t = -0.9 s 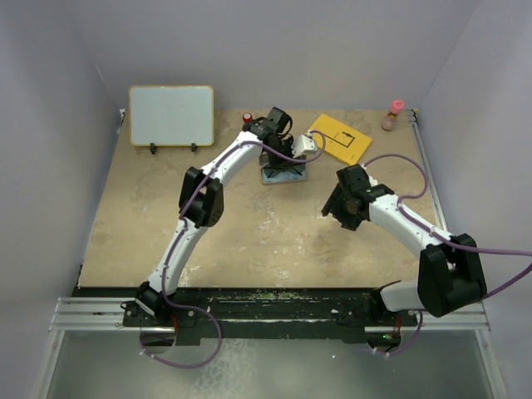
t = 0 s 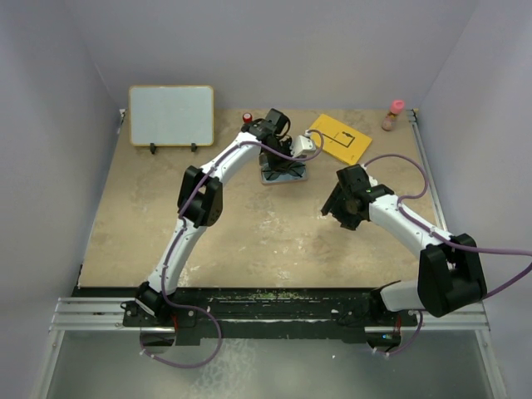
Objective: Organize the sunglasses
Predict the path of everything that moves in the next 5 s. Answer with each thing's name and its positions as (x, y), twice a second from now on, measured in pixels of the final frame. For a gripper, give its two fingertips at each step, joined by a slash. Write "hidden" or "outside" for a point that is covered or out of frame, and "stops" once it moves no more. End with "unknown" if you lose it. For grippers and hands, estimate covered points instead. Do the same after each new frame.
robot's left gripper: (287, 172)/(287, 174) (285, 170)/(287, 180) (284, 167)/(286, 177) (280, 152)/(284, 164) (259, 111)/(269, 125) (267, 118)/(278, 130) (270, 122)/(281, 134) (276, 137)/(286, 147) (280, 140)/(290, 150) (283, 162)/(293, 171) (286, 164)/(296, 173)
robot's right gripper: (325, 214)/(341, 224) (324, 213)/(340, 223) (323, 213)/(339, 223) (322, 211)/(338, 221) (303, 177)/(316, 184) (304, 180)/(313, 185) (306, 175)/(314, 179) (309, 177)/(309, 177) stops

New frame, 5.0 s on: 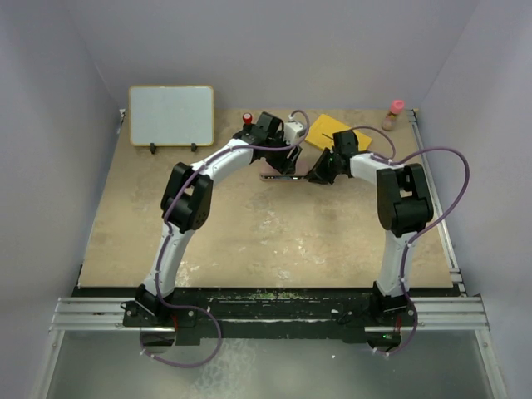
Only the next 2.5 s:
robot's left gripper: (285, 164)/(295, 173) (290, 167)/(299, 176) (287, 167)/(297, 176) (256, 161)/(267, 169) (256, 167)/(268, 175) (254, 169)/(266, 177)
robot's right gripper: (306, 178)/(309, 180) (296, 184)/(300, 187) (306, 192)/(309, 195) (289, 164)/(289, 165) (285, 181)/(287, 182) (284, 181)/(288, 185)

